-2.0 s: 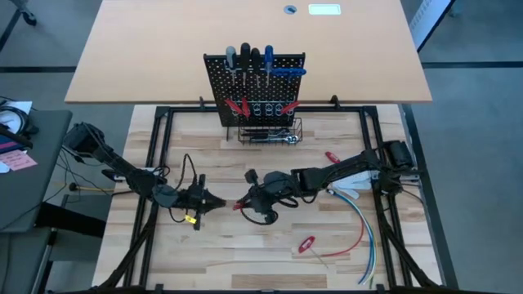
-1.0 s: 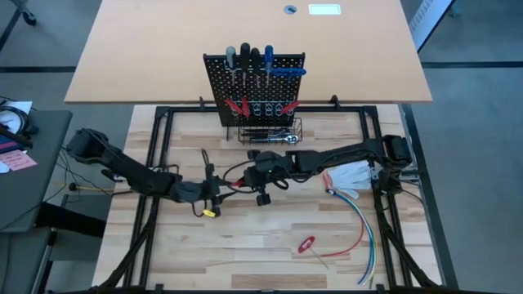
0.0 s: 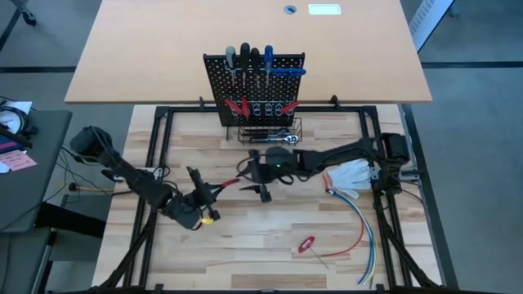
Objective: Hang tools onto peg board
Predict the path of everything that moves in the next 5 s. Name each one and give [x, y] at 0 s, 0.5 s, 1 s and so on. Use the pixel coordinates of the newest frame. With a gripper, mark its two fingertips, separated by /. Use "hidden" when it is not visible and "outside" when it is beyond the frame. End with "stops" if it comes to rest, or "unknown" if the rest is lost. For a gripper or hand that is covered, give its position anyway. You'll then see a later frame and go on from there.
red T-handle hex key: [231, 183] [241, 167] [251, 151] [254, 126] [253, 98] [256, 99] [256, 101] [257, 105] stops
robot's left gripper: [227, 185]/[227, 185] [230, 194]/[230, 194] [227, 190]/[228, 192] [218, 185]/[222, 191] [221, 188]/[225, 194] [221, 188]/[225, 194] [221, 188]/[225, 194] [221, 189]/[225, 194] [222, 190]/[225, 196] [237, 198]/[239, 204] [249, 192]/[250, 199]
robot's right gripper: [241, 188]/[238, 176] [237, 204]/[233, 192] [238, 186]/[238, 184] [264, 113]/[265, 111] [258, 101]/[259, 99] [260, 101]/[261, 99] [261, 104]/[263, 103] [258, 111]/[260, 106] [265, 134]/[268, 121] [311, 232]/[310, 220] [309, 255]/[313, 245]

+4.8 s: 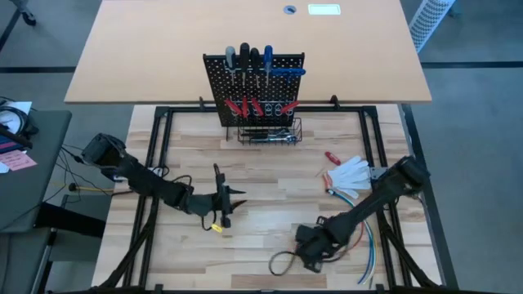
red T-handle hex key: hidden hidden [275, 229] [275, 227] [275, 223] [276, 224] [276, 224] [275, 224] [275, 215] [269, 194] [269, 194]
robot's left gripper: [245, 194]/[246, 201] [251, 192]/[251, 199] [250, 204]/[249, 211] [255, 214]/[253, 222] [267, 210]/[263, 224] [273, 214]/[270, 227] [274, 216]/[271, 225] [273, 220]/[272, 224] [273, 214]/[273, 216] [264, 190]/[265, 192] [265, 192]/[265, 195]
robot's right gripper: [313, 254]/[316, 243] [308, 241]/[309, 240] [282, 230]/[282, 230] [274, 225]/[274, 225] [275, 226]/[275, 226] [275, 226]/[275, 226] [275, 225]/[275, 225] [274, 224]/[274, 224] [274, 215]/[272, 209] [285, 195]/[285, 188] [273, 198]/[273, 190]

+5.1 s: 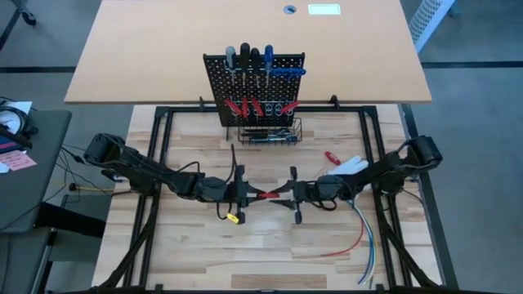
red T-handle hex key: [269, 196] [275, 176] [276, 121] [268, 103] [269, 101] [269, 103] [269, 106] stops
red T-handle hex key: [331, 160] [331, 160] [331, 160] [331, 160] [331, 160] hidden hidden hidden [310, 169] [268, 185] [257, 199]
robot's left gripper: [265, 193]/[265, 196] [262, 191]/[262, 196] [249, 201]/[250, 208] [248, 203]/[249, 210] [248, 203]/[249, 210] [248, 203]/[249, 210] [247, 205]/[248, 212] [249, 203]/[250, 210] [249, 203]/[250, 210] [250, 202]/[251, 209] [248, 180]/[250, 187]
robot's right gripper: [270, 201]/[270, 193] [271, 193]/[271, 191] [277, 126]/[278, 123] [268, 103]/[270, 102] [270, 105]/[272, 103] [267, 110]/[272, 103] [286, 161]/[288, 151] [334, 156]/[340, 152] [333, 163]/[337, 160] [294, 187]/[296, 182] [279, 202]/[279, 196]

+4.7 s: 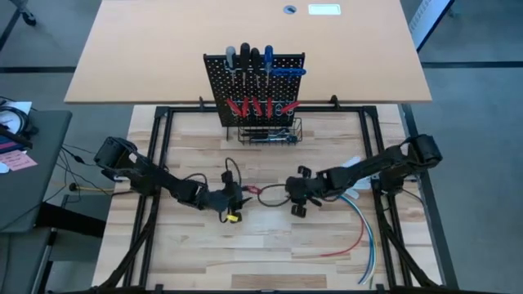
red T-handle hex key: [253, 191] [260, 203] [262, 208] [260, 207] [259, 206] [248, 190] [248, 194] stops
robot's left gripper: [250, 192]/[252, 199] [249, 187]/[252, 194] [260, 207]/[260, 214] [259, 214]/[256, 224] [258, 214]/[257, 220] [244, 186]/[245, 189] [243, 192]/[244, 195] stops
robot's right gripper: [287, 195]/[289, 189] [277, 203]/[278, 197] [275, 203]/[275, 197] [275, 203]/[275, 197] [274, 202]/[275, 196] [264, 199]/[265, 193] [251, 198]/[252, 188] [249, 197]/[249, 194] stops

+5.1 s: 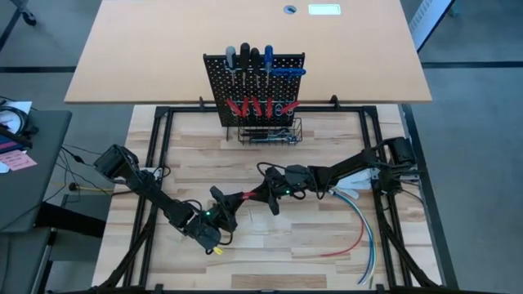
red T-handle hex key: [248, 197] [248, 197] [263, 154] [283, 98] [280, 100] [279, 105] stops
robot's left gripper: [243, 194]/[244, 197] [243, 193]/[245, 200] [238, 191]/[242, 201] [237, 191]/[241, 201] [237, 191]/[241, 201] [237, 191]/[241, 201] [237, 191]/[241, 201] [237, 195]/[240, 202] [245, 182]/[245, 182] [214, 153]/[214, 153] [207, 154]/[207, 154]
robot's right gripper: [249, 199]/[249, 195] [249, 197]/[249, 195] [268, 158]/[269, 156] [283, 103]/[286, 102] [282, 102]/[285, 101] [280, 108]/[282, 106] [280, 118]/[288, 109] [308, 171]/[311, 164] [313, 185]/[313, 184] [343, 172]/[343, 172] [336, 185]/[336, 185]

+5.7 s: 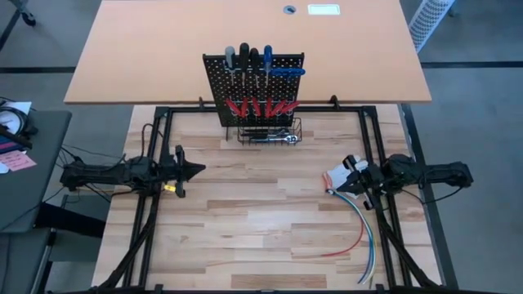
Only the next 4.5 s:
robot's right gripper: [337, 190]/[337, 190] [333, 189]/[333, 189] [328, 175]/[328, 174] stops

